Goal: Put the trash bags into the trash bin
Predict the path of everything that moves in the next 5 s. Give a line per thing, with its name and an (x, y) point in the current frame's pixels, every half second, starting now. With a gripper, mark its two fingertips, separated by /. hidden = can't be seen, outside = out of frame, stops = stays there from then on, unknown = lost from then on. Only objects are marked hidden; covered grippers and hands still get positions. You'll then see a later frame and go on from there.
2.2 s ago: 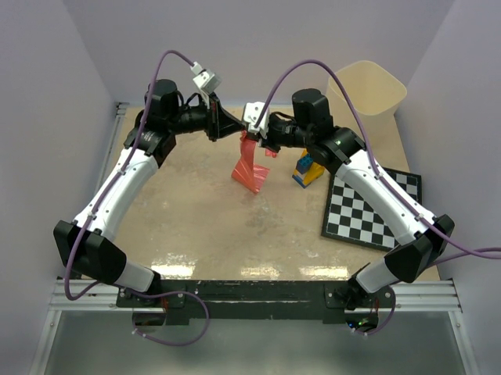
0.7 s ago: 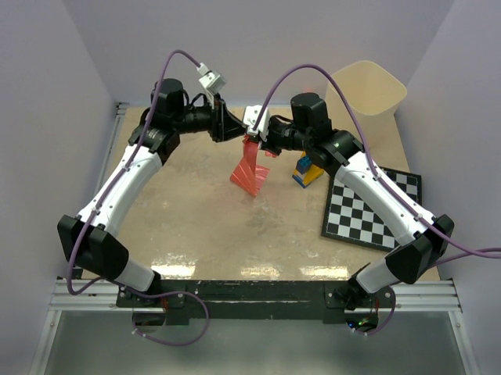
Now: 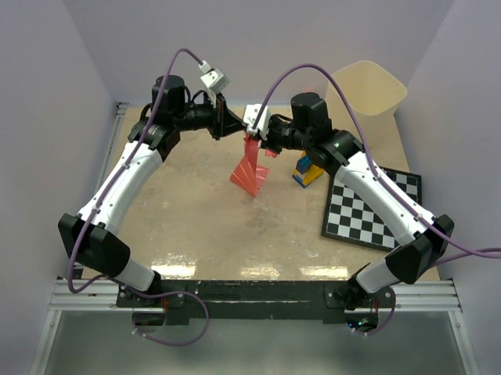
unrolled red trash bag: (249, 170) (249, 170) (249, 170) (249, 170) (247, 164) (244, 161) (244, 160) (243, 158) (243, 155) (243, 152) (244, 148)
robot's left gripper: (247, 125)/(247, 125) (242, 121)/(244, 124) (246, 123)/(248, 126) (249, 126)/(249, 126) (239, 122)/(239, 122) (233, 122)/(233, 122) (233, 122)/(233, 122) (234, 122)/(234, 122) (232, 121)/(232, 121) (227, 117)/(238, 124) (236, 115)/(240, 116)
robot's right gripper: (249, 136)/(249, 136) (250, 134)/(250, 134) (250, 134)/(250, 134) (250, 135)/(250, 134) (252, 135)/(252, 135) (250, 123)/(263, 103) (235, 128)/(244, 119) (235, 123)/(240, 119) (242, 122)/(242, 122) (250, 113)/(251, 113) (244, 108)/(244, 108)

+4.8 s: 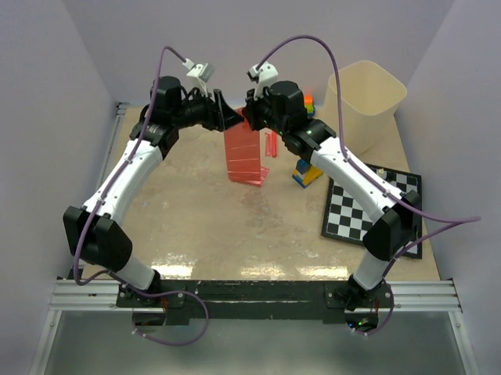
robot's left gripper: (232, 114)/(243, 118) (235, 114)/(235, 114) (233, 118)/(233, 118) (230, 118)/(234, 120) (244, 115)/(252, 118) (248, 109)/(255, 111) (245, 111)/(249, 110) (247, 112)/(247, 112) (244, 113)/(244, 113) (242, 113)/(242, 113) (234, 117)/(234, 117)
robot's right gripper: (244, 110)/(245, 110) (243, 109)/(244, 109) (244, 114)/(244, 114) (252, 104)/(252, 104) (256, 99)/(256, 99) (255, 100)/(255, 100) (255, 100)/(255, 100) (242, 109)/(255, 103) (247, 108)/(256, 105) (242, 118)/(249, 115) (263, 108)/(269, 106)

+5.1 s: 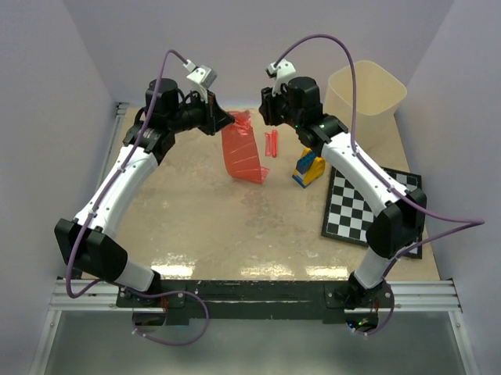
unrolled red trash bag: (241, 149) (241, 149) (241, 148) (241, 148) (242, 147) (244, 144) (243, 139) (240, 139) (242, 148) (239, 151) (234, 151)
robot's left gripper: (234, 118)/(234, 118) (230, 121)/(230, 121) (230, 117)/(230, 117) (231, 119)/(231, 119) (233, 120)/(233, 120) (234, 119)/(234, 119) (219, 114)/(219, 114) (224, 118)/(226, 120) (227, 113)/(238, 125) (243, 120)/(243, 120) (232, 112)/(232, 112)
robot's right gripper: (259, 110)/(267, 106) (250, 126)/(259, 120) (244, 135)/(246, 132) (245, 131)/(247, 129) (243, 130)/(244, 129) (241, 129)/(241, 129) (265, 116)/(265, 116) (273, 115)/(273, 115) (272, 111)/(272, 111) (266, 115)/(270, 112) (254, 132)/(261, 124)

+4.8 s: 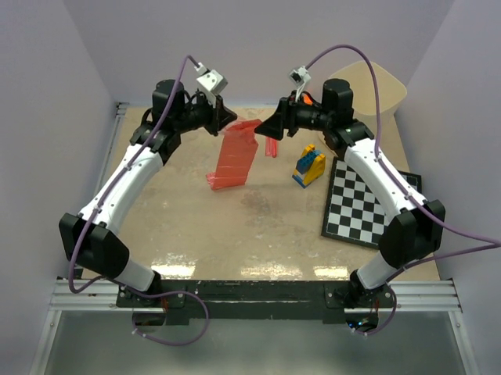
unrolled red trash bag: (236, 154) (230, 146) (227, 145) (229, 141) (236, 152) (239, 156) (244, 165) (246, 167) (245, 164) (237, 160) (235, 155)
robot's left gripper: (236, 116)/(236, 116) (227, 105)/(227, 105) (222, 102)/(222, 102) (211, 101)/(211, 101) (210, 100)/(217, 106) (218, 108)/(225, 125) (234, 127)/(237, 146) (240, 141)/(242, 157) (246, 154)/(247, 155) (232, 147)/(232, 147) (234, 137)/(234, 137)
robot's right gripper: (255, 130)/(264, 123) (251, 132)/(260, 124) (239, 127)/(239, 126) (251, 129)/(251, 129) (259, 141)/(259, 141) (257, 136)/(257, 136) (254, 136)/(254, 136) (252, 130)/(252, 130) (251, 128)/(251, 125) (266, 116)/(280, 99) (249, 150)/(251, 131)

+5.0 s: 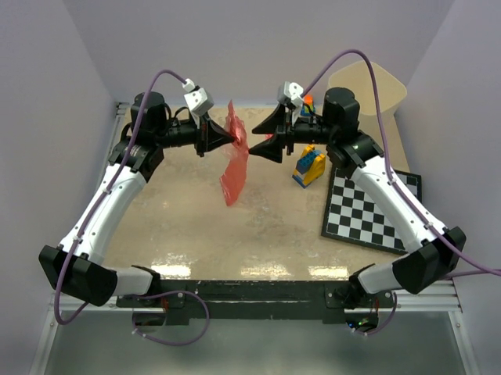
unrolled red trash bag: (235, 155) (238, 147) (234, 139) (225, 138) (219, 143) (224, 144) (224, 141) (235, 138) (236, 141) (233, 141) (240, 140)
robot's left gripper: (234, 137)/(234, 137) (234, 138)/(234, 138) (229, 135)/(229, 135) (210, 121)/(210, 121) (206, 128)/(206, 128) (211, 132)/(211, 132) (210, 134)/(210, 134) (200, 133)/(212, 147) (227, 118)/(234, 132) (217, 121)/(217, 121) (197, 120)/(197, 120)
robot's right gripper: (249, 150)/(252, 131) (245, 142)/(246, 127) (241, 130)/(241, 130) (260, 111)/(260, 111) (260, 124)/(265, 118) (237, 138)/(246, 123) (229, 129)/(229, 129) (244, 118)/(244, 118) (244, 120)/(244, 120) (252, 121)/(252, 121) (269, 122)/(270, 122)

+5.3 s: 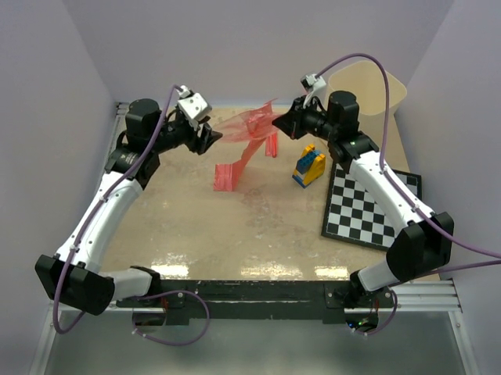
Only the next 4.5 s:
unrolled red trash bag: (244, 140) (245, 140) (245, 140) (245, 141) (236, 150) (230, 149) (231, 148) (234, 146) (236, 141) (238, 136)
robot's left gripper: (210, 118)/(221, 133) (233, 117)/(241, 134) (235, 136)/(235, 136) (215, 131)/(215, 131) (218, 133)/(218, 133) (217, 128)/(217, 128) (216, 130)/(216, 130) (203, 137)/(215, 155) (215, 133)/(222, 143) (197, 134)/(197, 134)
robot's right gripper: (273, 122)/(273, 122) (267, 125)/(267, 125) (272, 124)/(272, 124) (280, 124)/(285, 121) (249, 135)/(264, 113) (241, 147)/(250, 124) (234, 142)/(234, 142) (235, 129)/(235, 129) (236, 129)/(236, 129) (285, 115)/(285, 115)

